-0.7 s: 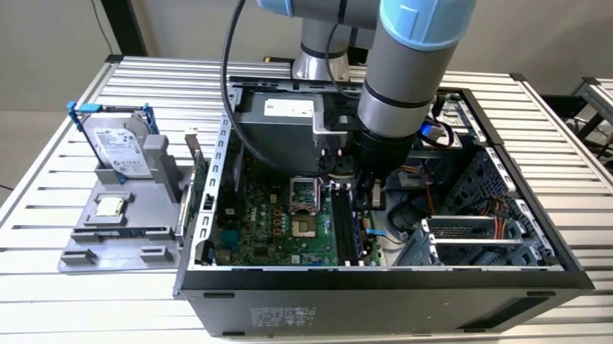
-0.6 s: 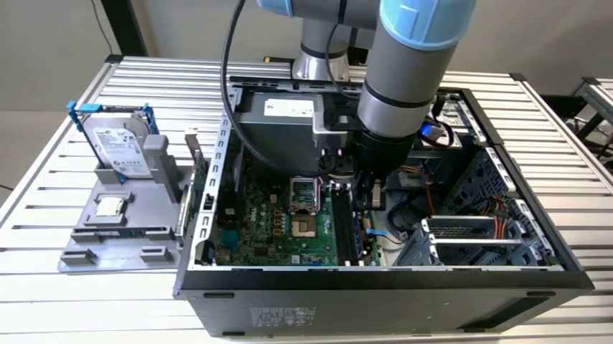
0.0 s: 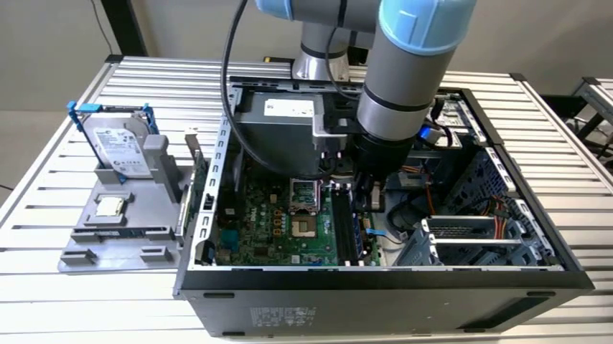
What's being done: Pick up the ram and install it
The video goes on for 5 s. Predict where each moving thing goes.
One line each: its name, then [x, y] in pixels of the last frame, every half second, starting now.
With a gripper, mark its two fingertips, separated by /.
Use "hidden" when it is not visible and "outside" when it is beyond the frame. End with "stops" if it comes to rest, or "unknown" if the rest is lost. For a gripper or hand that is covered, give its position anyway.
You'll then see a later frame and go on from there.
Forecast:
gripper: [357, 210]/[357, 210] [355, 213]/[355, 213] [355, 212]/[355, 212] [357, 207]/[357, 207] [359, 203]/[359, 203] [360, 199]/[360, 199] [361, 197]/[361, 197] [361, 195]/[361, 195] [363, 192]/[363, 192] [364, 188]/[364, 188] [365, 185]/[365, 185]

